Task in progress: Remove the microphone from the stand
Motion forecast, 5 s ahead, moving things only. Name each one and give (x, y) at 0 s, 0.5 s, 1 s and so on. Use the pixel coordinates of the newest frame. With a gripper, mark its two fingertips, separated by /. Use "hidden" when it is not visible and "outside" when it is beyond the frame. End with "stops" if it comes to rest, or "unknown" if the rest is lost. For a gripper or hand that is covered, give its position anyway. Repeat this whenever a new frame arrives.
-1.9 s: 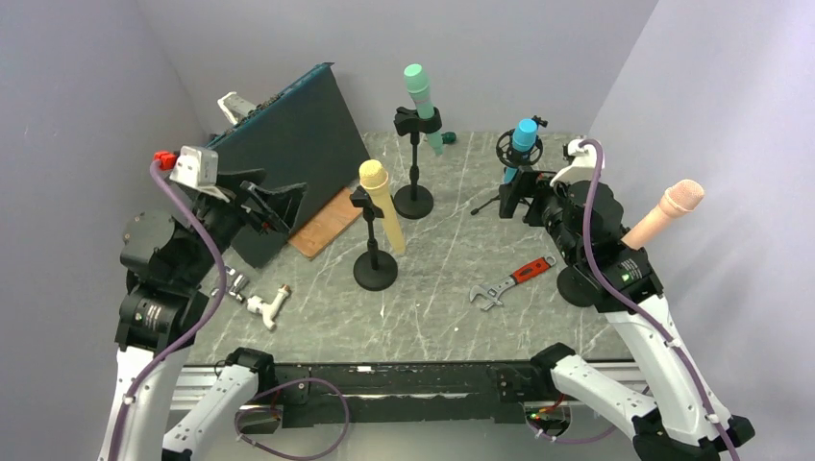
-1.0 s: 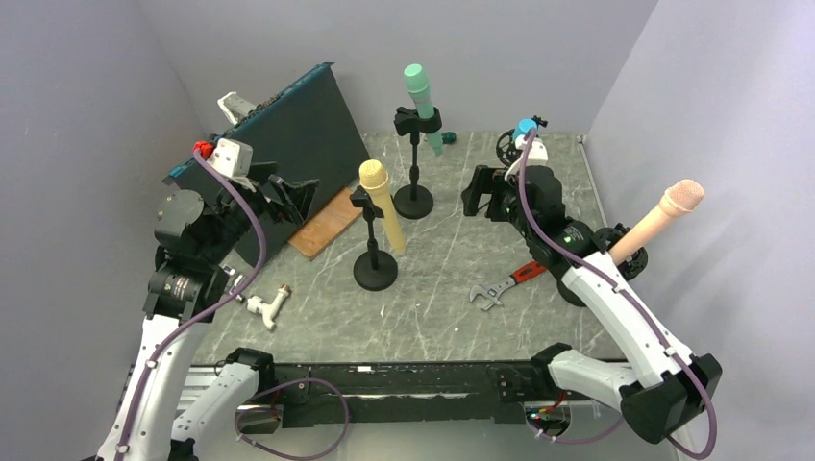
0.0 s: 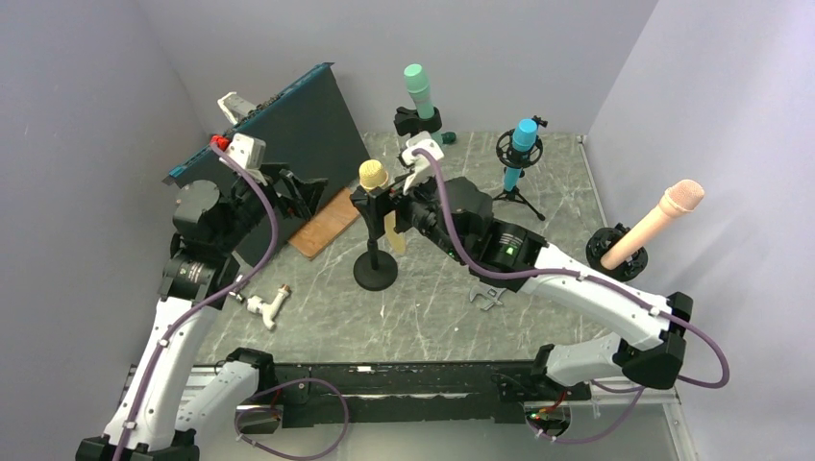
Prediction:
yellow microphone: (383, 205) (381, 205) (386, 206) (395, 204) (392, 207) (389, 205) (394, 204) (423, 182) (440, 207) (426, 268) (418, 291)
black round-base stand with spring clip: (372, 245) (372, 245) (374, 246) (379, 249) (377, 252) (377, 252) (376, 251) (369, 243) (352, 233) (345, 234) (345, 234)
robot's left gripper: (290, 166)/(326, 180) (292, 167)/(328, 179) (301, 168)/(334, 183) (335, 183)/(356, 215) (358, 194)/(371, 226) (369, 206)/(378, 230) (371, 210)/(375, 220) (358, 201)/(365, 211) (339, 191)/(350, 199) (323, 186)/(347, 203) (305, 178)/(339, 199)
robot's right gripper: (357, 201)/(395, 178) (358, 191)/(383, 178) (365, 192)/(384, 179) (377, 196)/(388, 178) (371, 204)/(379, 185) (368, 201)/(376, 183) (371, 201)/(380, 185) (413, 152)/(431, 140) (423, 185)/(442, 178) (410, 239)/(426, 236) (405, 264)/(420, 264)

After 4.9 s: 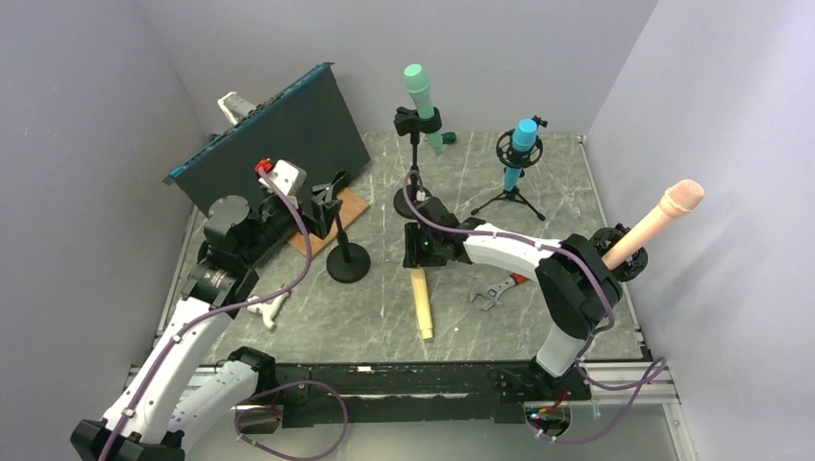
yellow microphone: (420, 292) (401, 286) (387, 284) stops
robot's left gripper: (307, 178)/(340, 200) (298, 176)/(335, 196) (306, 167)/(341, 189) (318, 163)/(344, 178) (329, 181)/(345, 191) (332, 186)/(347, 193) (333, 206)/(348, 211) (337, 215)/(352, 219) (329, 210)/(357, 218) (327, 157)/(361, 178) (320, 169)/(353, 192)
robot's right gripper: (406, 264)/(421, 263) (390, 259)/(405, 262) (376, 257)/(402, 262) (374, 255)/(406, 256) (389, 231)/(421, 230) (403, 230)/(434, 229) (412, 232)/(445, 229) (427, 203)/(465, 204) (428, 209)/(466, 201) (424, 145)/(466, 135) (406, 111)/(443, 99)

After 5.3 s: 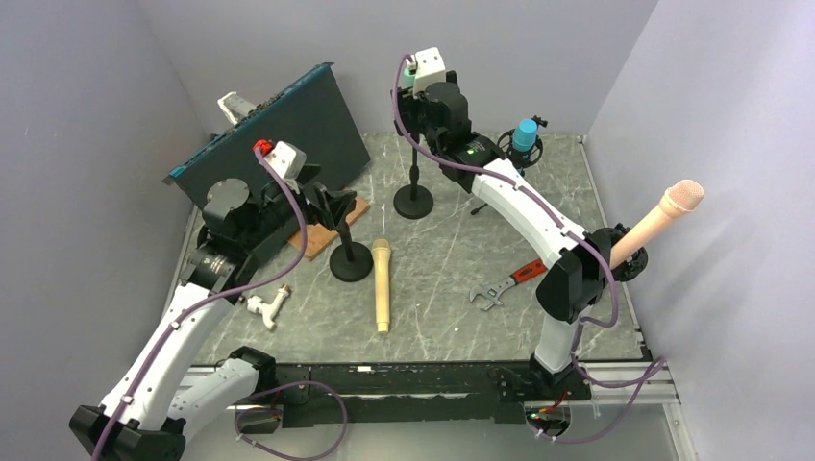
green microphone: (424, 108) (424, 109) (428, 121) (440, 152) (445, 164) (447, 167) (450, 160) (465, 129) (511, 110) (469, 199) (421, 278)
black round-base stand with ring holder: (414, 166) (414, 166) (414, 177) (417, 210) (419, 220) (420, 220) (422, 217) (424, 213) (411, 186) (401, 172) (400, 171)
robot's left gripper: (322, 168)/(354, 191) (327, 170)/(358, 194) (334, 171)/(363, 197) (365, 184)/(386, 213) (391, 178)/(415, 203) (421, 180)/(442, 208) (426, 182)/(434, 193) (424, 172)/(436, 186) (408, 144)/(422, 157) (393, 133)/(408, 143) (372, 131)/(401, 147)
robot's right gripper: (407, 106)/(439, 96) (413, 97)/(430, 92) (415, 113)/(432, 105) (427, 151)/(443, 142) (433, 166)/(449, 156) (434, 166)/(449, 156) (434, 165)/(450, 155) (460, 121)/(479, 114) (508, 102)/(530, 98) (450, 211)/(466, 207) (412, 261)/(424, 261)

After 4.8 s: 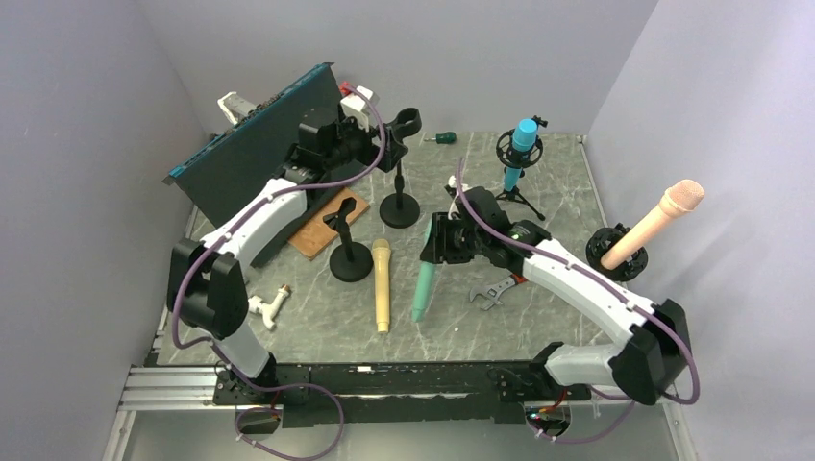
green microphone: (427, 271) (413, 290) (406, 289) (401, 286) stops
robot's left gripper: (379, 133)/(407, 149) (334, 123)/(370, 145) (336, 139)/(372, 158) (341, 139)/(377, 162) (332, 140)/(371, 163) (317, 138)/(360, 160) stops
robot's right gripper: (423, 255)/(436, 255) (406, 271)/(419, 272) (398, 274)/(409, 276) (390, 265)/(411, 270) (404, 240)/(434, 244) (422, 124)/(453, 134) (408, 114)/(435, 125) (402, 120)/(423, 129) (403, 151)/(424, 159) (395, 153)/(428, 155) (446, 125)/(487, 123)

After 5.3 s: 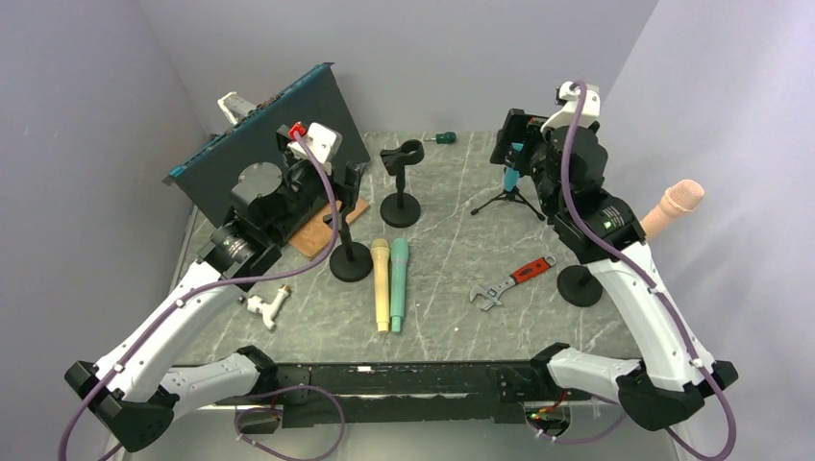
blue microphone: (520, 152) hidden hidden hidden hidden (557, 97) (472, 161) (438, 218) (421, 272) (419, 286) (418, 284)
robot's right gripper: (501, 131)/(549, 138) (508, 142)/(553, 148) (508, 142)/(544, 147) (516, 138)/(534, 140) (528, 102)/(549, 105) (568, 86)/(589, 92) (471, 131)/(488, 130) (431, 224)/(444, 225) (415, 253)/(428, 254) stops

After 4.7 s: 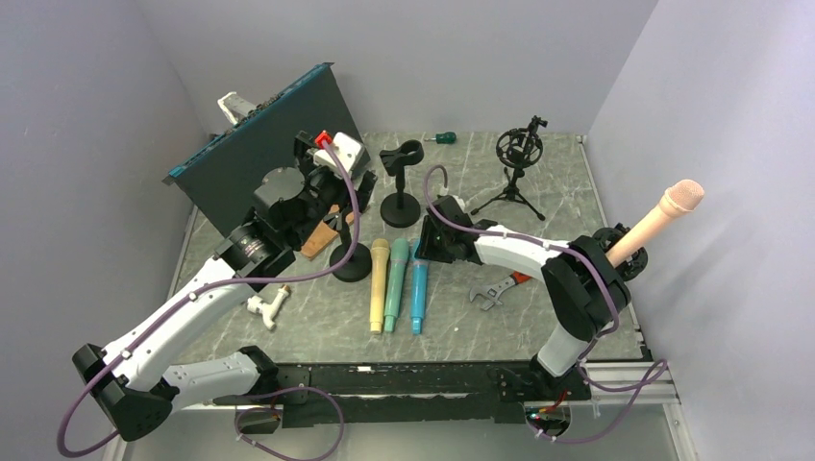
robot's right gripper: (418, 254)/(430, 256) (414, 247)/(436, 250) (456, 206)/(483, 207) (495, 193)/(526, 198) (505, 184)/(534, 186) (495, 180)/(525, 182) (507, 163)/(545, 170) (504, 146)/(544, 152) (497, 144)/(537, 145) (483, 140)/(514, 138) (476, 139)/(511, 143)

